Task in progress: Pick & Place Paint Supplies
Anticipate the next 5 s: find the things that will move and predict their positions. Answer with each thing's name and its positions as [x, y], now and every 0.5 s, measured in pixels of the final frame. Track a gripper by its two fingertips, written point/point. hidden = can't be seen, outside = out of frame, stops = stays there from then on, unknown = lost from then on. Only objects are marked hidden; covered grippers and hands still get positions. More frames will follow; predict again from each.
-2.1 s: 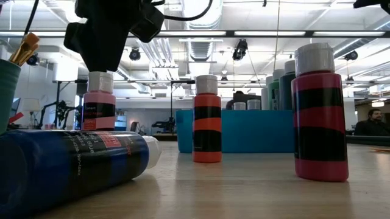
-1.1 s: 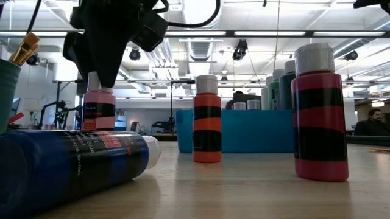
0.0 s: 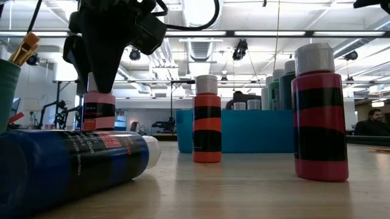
light pink paint bottle: [99, 121] [100, 118] [111, 108] [159, 73] [201, 67] [214, 92] hidden hidden hidden hidden hidden
robot's left gripper: [92, 92]/[101, 79] [95, 89]/[100, 81] [104, 78]/[110, 70] [150, 49]/[156, 40] [191, 43]/[196, 36] [205, 78]/[211, 74] [210, 92]/[217, 89] [213, 108]/[221, 105] [213, 109]/[223, 106] [215, 108]/[225, 104] [209, 109]/[220, 106]

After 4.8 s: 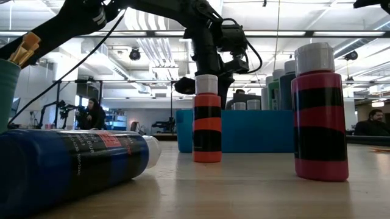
robot's left gripper: [210, 109]/[221, 105] [211, 109]/[222, 106] [210, 110]/[224, 105] [215, 94]/[230, 86] [193, 35]/[203, 23] outside outside outside [75, 11]/outside [66, 42]/[63, 33] [67, 42]/[63, 33]
robot's right gripper: [354, 4]/[354, 4] [354, 4]/[354, 4] [353, 4]/[353, 4] [354, 4]/[354, 4] [354, 4]/[354, 4] [354, 4]/[354, 4] [353, 4]/[353, 4] [350, 4]/[350, 4] [350, 2]/[350, 2] outside outside

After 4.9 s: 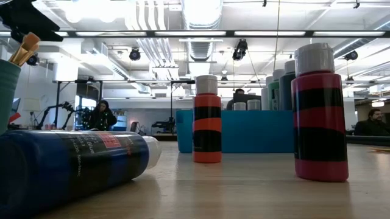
orange paintbrush: [382, 150] [382, 150] [382, 150] [382, 150] [382, 150] [382, 150] [382, 150] [382, 150] [382, 150] [376, 130] [363, 96]
robot's right gripper: outside outside [353, 15]/[355, 20] [365, 74]/[370, 79] [367, 98]/[373, 101] [373, 124]/[380, 125] [379, 144]/[384, 145] [374, 153]/[379, 154] [376, 154]/[379, 154] [363, 142]/[364, 142] [356, 95]/[356, 95]

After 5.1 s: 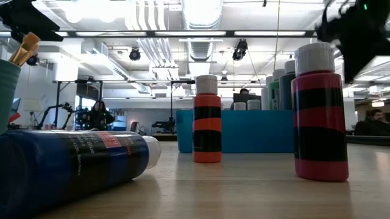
robot's left gripper: [67, 42]/[63, 32] [67, 42]/[63, 32] [67, 41]/[64, 32] [85, 5]/outside outside outside outside outside outside outside outside
robot's right gripper: [346, 82]/[346, 82] [297, 4]/[297, 4] outside outside outside outside outside outside outside outside outside

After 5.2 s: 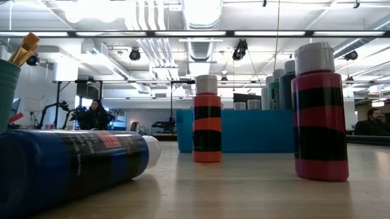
orange paintbrush: hidden hidden hidden hidden hidden [1, 18] [1, 33] [2, 41] [4, 46] [5, 50] [5, 51]
green cup of paintbrushes: [6, 96] [6, 96] [6, 96] [6, 96] [6, 96] [6, 96] [3, 84] [2, 82] stops

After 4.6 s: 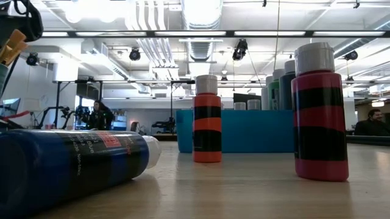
robot's left gripper: outside outside outside outside outside outside outside outside [154, 20]/outside [135, 25]/[111, 10] outside

